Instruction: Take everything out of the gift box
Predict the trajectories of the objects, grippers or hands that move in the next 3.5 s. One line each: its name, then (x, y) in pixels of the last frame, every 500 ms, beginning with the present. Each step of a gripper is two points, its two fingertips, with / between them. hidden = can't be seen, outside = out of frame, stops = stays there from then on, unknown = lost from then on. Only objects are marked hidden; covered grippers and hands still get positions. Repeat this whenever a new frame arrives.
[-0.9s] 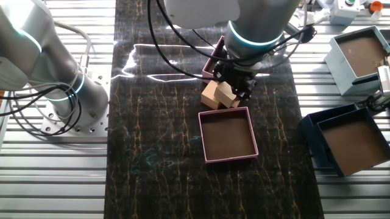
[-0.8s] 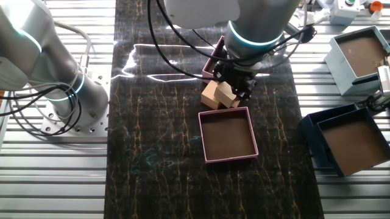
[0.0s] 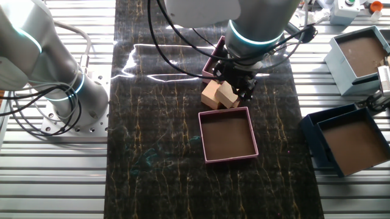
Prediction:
large wooden cube: (227, 95) (231, 123) (228, 134) stops
gripper: (221, 84)/(238, 99) (217, 71)/(242, 94) (219, 51)/(239, 73) (218, 44)/(225, 54) (214, 40)/(215, 40) (211, 40)/(211, 40) stops

